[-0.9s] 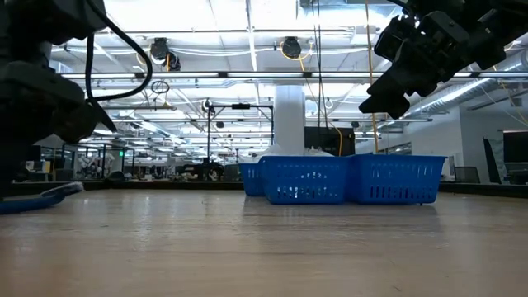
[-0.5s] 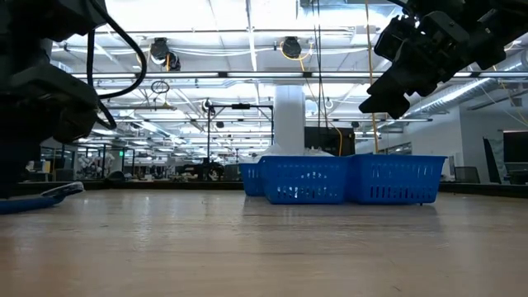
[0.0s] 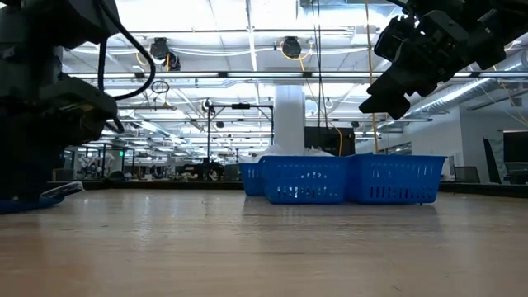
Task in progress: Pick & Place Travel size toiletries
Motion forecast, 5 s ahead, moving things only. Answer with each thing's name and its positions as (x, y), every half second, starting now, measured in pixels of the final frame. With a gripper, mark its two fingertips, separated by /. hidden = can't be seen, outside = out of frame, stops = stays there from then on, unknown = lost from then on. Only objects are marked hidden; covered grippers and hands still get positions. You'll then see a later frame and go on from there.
blue razor: (40, 200) (43, 200) (112, 135) (182, 71) (255, 25) (304, 29) (315, 38) (315, 42) (333, 66) (364, 103) (382, 125)
robot's left gripper: outside/(22, 207) outside (8, 225)/(9, 225) (136, 126)/(136, 126) (251, 27)/(251, 27) (310, 44)/(310, 43) (315, 48)/(315, 48) (313, 56)/(313, 56) (291, 31)/(298, 17) (246, 11)/outside (241, 32)/(244, 18)
robot's right gripper: (370, 89)/(364, 103) (370, 89)/(364, 103) (370, 89)/(364, 103) (368, 87)/(362, 101) (344, 45)/(337, 59) (332, 31)/(324, 46) (319, 35)/(312, 51) (312, 41)/(312, 43) (321, 49)/(321, 50) (377, 112)/(377, 113) (375, 115)/(373, 123)

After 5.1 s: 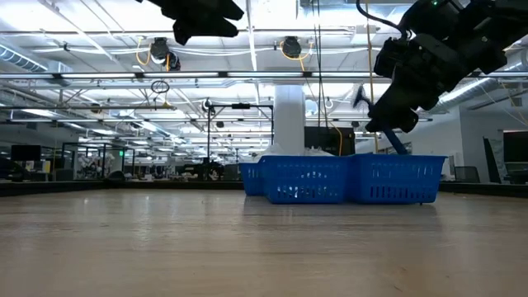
robot's left gripper: (241, 32)/(244, 17) (230, 40)/(233, 27) (174, 37)/(172, 26) (144, 74)/(141, 65) (139, 93)/(138, 85) stops
robot's right gripper: (373, 111)/(371, 122) (374, 100)/(369, 119) (414, 6)/(393, 37) (447, 5)/(427, 30) (418, 51)/(406, 68) (419, 87)/(406, 100) (416, 77)/(404, 91) stops

